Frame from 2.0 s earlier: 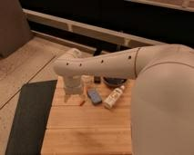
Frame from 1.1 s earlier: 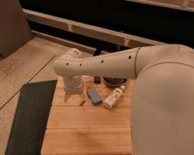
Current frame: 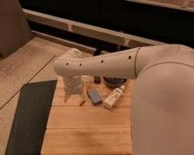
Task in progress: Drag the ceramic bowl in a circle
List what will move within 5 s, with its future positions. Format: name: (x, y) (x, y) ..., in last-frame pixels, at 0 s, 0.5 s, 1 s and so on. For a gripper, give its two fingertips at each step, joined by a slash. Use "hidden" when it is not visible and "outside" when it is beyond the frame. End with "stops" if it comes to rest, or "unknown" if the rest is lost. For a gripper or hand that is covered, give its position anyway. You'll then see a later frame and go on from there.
dark ceramic bowl: (115, 77) (115, 77) (115, 77) (115, 77) (115, 77) (115, 77) (115, 77) (114, 78) (112, 78) (115, 78) (119, 78)
robot's right gripper: (68, 102)/(87, 100) (85, 86)/(103, 85) (103, 73)/(121, 74) (108, 75)/(126, 75) (117, 67)/(133, 67) (120, 70)/(134, 72) (119, 77)/(133, 79) (118, 83)/(132, 83) (121, 85)/(126, 85) (124, 79)/(125, 79) (133, 77)/(134, 77)

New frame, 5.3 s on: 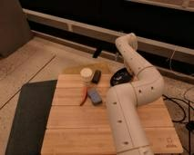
dark ceramic bowl: (122, 78) (118, 77) (114, 76) (114, 76) (123, 78) (125, 75) (120, 70) (112, 72) (106, 74) (107, 80) (120, 82)
white paper cup: (87, 76) (86, 76) (85, 76) (85, 76) (85, 76) (85, 76) (85, 76) (85, 76) (84, 76) stops
black rectangular eraser: (96, 77) (95, 77) (93, 77) (92, 77) (92, 77) (92, 77) (92, 77) (92, 77) (91, 78) stops
robot's right gripper: (134, 76)/(135, 76) (125, 71)/(126, 71) (118, 70)/(120, 70) (124, 71)/(125, 71) (135, 75)/(136, 75) (136, 66)/(137, 66) (130, 66)/(131, 66) (121, 70)/(122, 70) (117, 73)/(118, 73) (118, 78)/(119, 78) (132, 82)/(133, 82)

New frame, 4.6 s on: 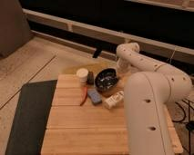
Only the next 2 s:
dark ceramic bowl: (107, 81) (123, 82) (119, 78) (115, 78) (112, 80)
robot's right gripper: (119, 79)/(120, 80) (135, 81)/(136, 81) (133, 77)/(134, 77) (120, 77)/(121, 77) (118, 81)/(127, 82)

